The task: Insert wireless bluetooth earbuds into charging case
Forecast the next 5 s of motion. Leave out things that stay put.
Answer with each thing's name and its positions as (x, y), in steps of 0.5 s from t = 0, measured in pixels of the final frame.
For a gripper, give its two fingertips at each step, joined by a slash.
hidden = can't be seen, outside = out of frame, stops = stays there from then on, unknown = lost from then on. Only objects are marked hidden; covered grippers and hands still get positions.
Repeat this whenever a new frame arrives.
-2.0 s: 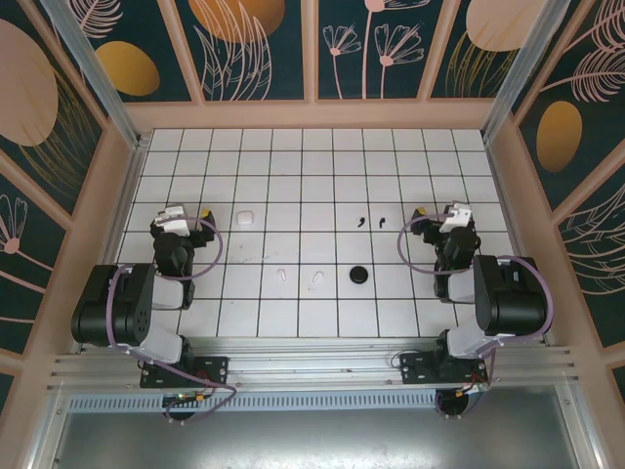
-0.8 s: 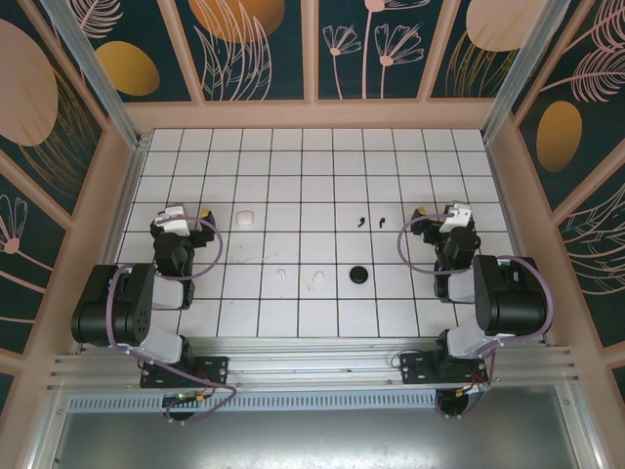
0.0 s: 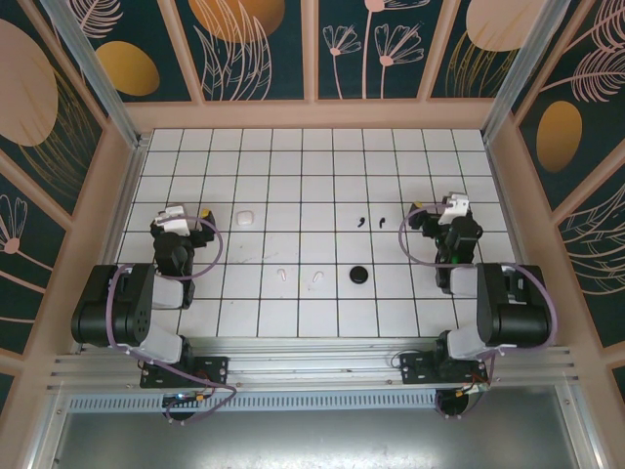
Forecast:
black charging case: (358, 275) (358, 275) (358, 275) (358, 275) (359, 275) (360, 275) hidden hidden hidden hidden (327, 179)
robot's left gripper: (168, 214)/(202, 209) (160, 181)/(194, 173) (254, 209)/(283, 213) (292, 219)/(322, 227) (292, 221)/(319, 228) (290, 222)/(317, 230) (308, 214)/(325, 227) (349, 204)/(360, 218) (356, 201)/(361, 206) (343, 190)/(344, 191) (334, 187)/(333, 189)
robot's right gripper: (418, 203)/(452, 203) (419, 181)/(448, 185) (355, 249)/(384, 249) (347, 276)/(373, 273) (346, 278)/(368, 274) (349, 273)/(366, 271) (345, 210)/(361, 214) (346, 195)/(358, 202) (343, 194)/(354, 201) (356, 181)/(374, 191) (359, 164)/(367, 163)

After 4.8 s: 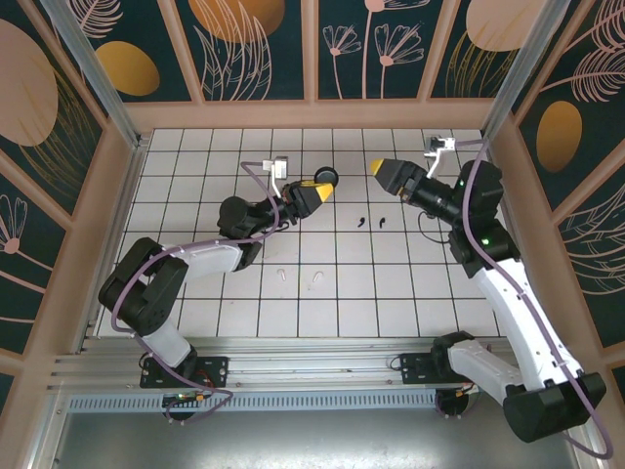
black charging case: (326, 178) (327, 180) (328, 181) (334, 183) (341, 184) (335, 201) (330, 209) (327, 211) (325, 210) (320, 211) (316, 211)
robot's left gripper: (332, 183)/(332, 185) (334, 186)/(334, 187) (335, 187)/(334, 189) (331, 189)/(332, 195) (295, 176)/(314, 196) (311, 194)/(320, 221) (330, 207)/(331, 220) (329, 213)/(329, 217) (325, 216)/(325, 221) (318, 211)/(320, 215) (315, 207)/(317, 211)
robot's right gripper: (371, 165)/(382, 166) (336, 175)/(342, 172) (330, 181)/(334, 178) (332, 185)/(334, 183) (344, 177)/(348, 173) (333, 204)/(335, 199) (329, 212)/(331, 207) (326, 214)/(330, 204) (334, 202)/(340, 191) (334, 203)/(342, 192) (353, 189)/(364, 188)

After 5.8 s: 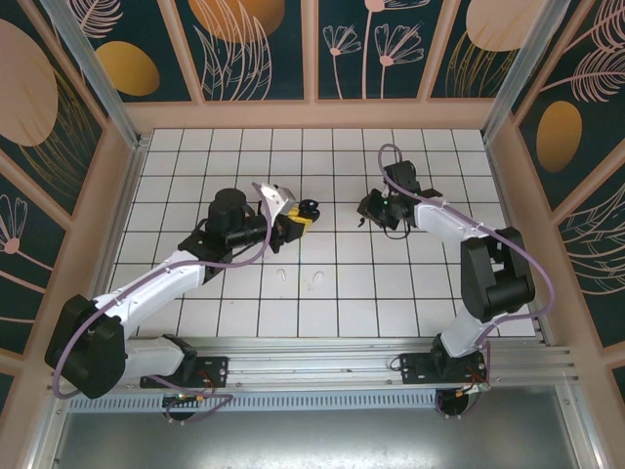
black charging case: (309, 211) (307, 213) (305, 216) (303, 218) (302, 218) (301, 218) (302, 217) (305, 216) (309, 208) (318, 204) (330, 208)
robot's left gripper: (306, 215)/(309, 218) (302, 222)/(304, 225) (302, 222)/(305, 225) (301, 222)/(304, 225) (301, 221)/(303, 224) (300, 223)/(303, 226) (300, 223)/(302, 226) (303, 221)/(306, 224) (307, 213)/(310, 216) (318, 208)/(320, 210) (330, 211)/(332, 214)
robot's right gripper: (359, 210)/(366, 213) (357, 211)/(363, 214) (356, 216)/(364, 219) (358, 215)/(366, 219) (358, 216)/(364, 219) (355, 217)/(360, 219) (351, 216)/(356, 217) (353, 201)/(358, 201) (346, 189)/(350, 189) (340, 178)/(344, 178) (327, 182)/(331, 181)

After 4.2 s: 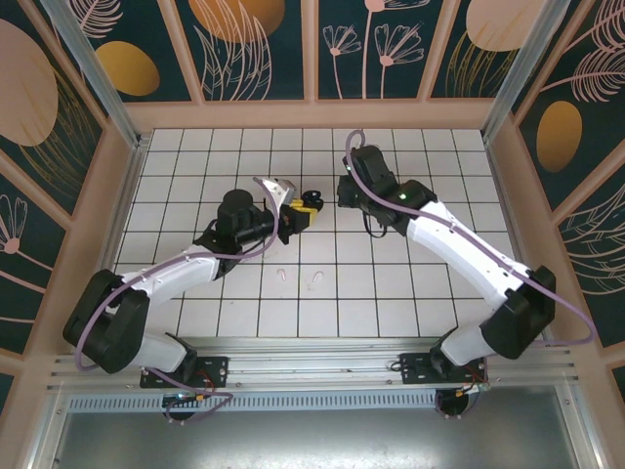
black charging case: (311, 202) (323, 206) (330, 207) (329, 205) (328, 205) (328, 206) (328, 208) (327, 207) (328, 206) (327, 202) (326, 197)
robot's left gripper: (312, 206)/(314, 209) (323, 210)/(326, 213) (330, 210)/(332, 213) (329, 207)/(331, 210) (328, 207)/(331, 210) (328, 210)/(330, 213) (327, 211)/(330, 214) (327, 213)/(330, 215) (327, 211)/(329, 214) (326, 206)/(328, 209) (326, 200)/(329, 203)
robot's right gripper: (344, 185)/(348, 185) (337, 176)/(341, 175) (325, 185)/(329, 183) (324, 188)/(328, 187) (322, 191)/(325, 190) (322, 196)/(325, 194) (319, 200)/(323, 198) (319, 201)/(323, 199) stops

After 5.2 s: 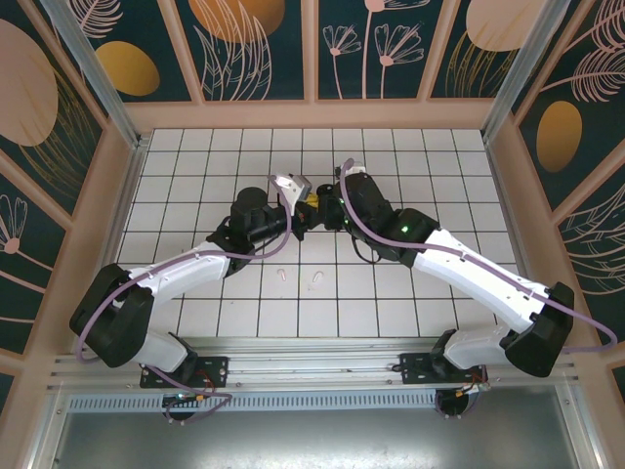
black charging case: (326, 195) (329, 195) (331, 196) (332, 201) (334, 207) (335, 208) (337, 206) stops
black earbud: hidden hidden (328, 198) (329, 204) (331, 210) (332, 211) (334, 209) stops
robot's left gripper: (326, 199)/(329, 202) (327, 195)/(330, 198) (330, 200)/(332, 203) (326, 209)/(329, 213) (332, 212)/(334, 216) (338, 209)/(340, 212) stops
robot's right gripper: (320, 202)/(329, 201) (318, 191)/(334, 190) (358, 171)/(371, 172) (391, 197)/(400, 201) (400, 220)/(406, 225) (392, 215)/(398, 218) (380, 206)/(387, 208) (377, 210)/(384, 212) (375, 217)/(384, 219) stops

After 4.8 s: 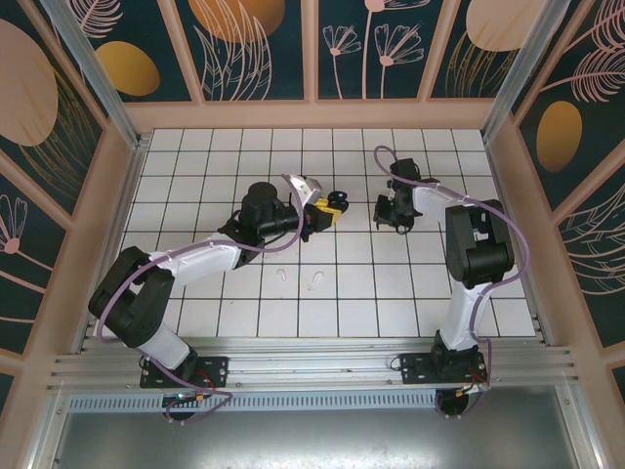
robot's right gripper: (377, 219)/(380, 219) (378, 212)/(381, 213) (372, 193)/(375, 193) (367, 176)/(369, 176) (344, 183)/(346, 183) (340, 193)/(342, 192) (339, 190)/(341, 189) (337, 192)/(339, 191) (337, 194)/(339, 193) (337, 195)/(340, 194) (333, 199)/(341, 194)

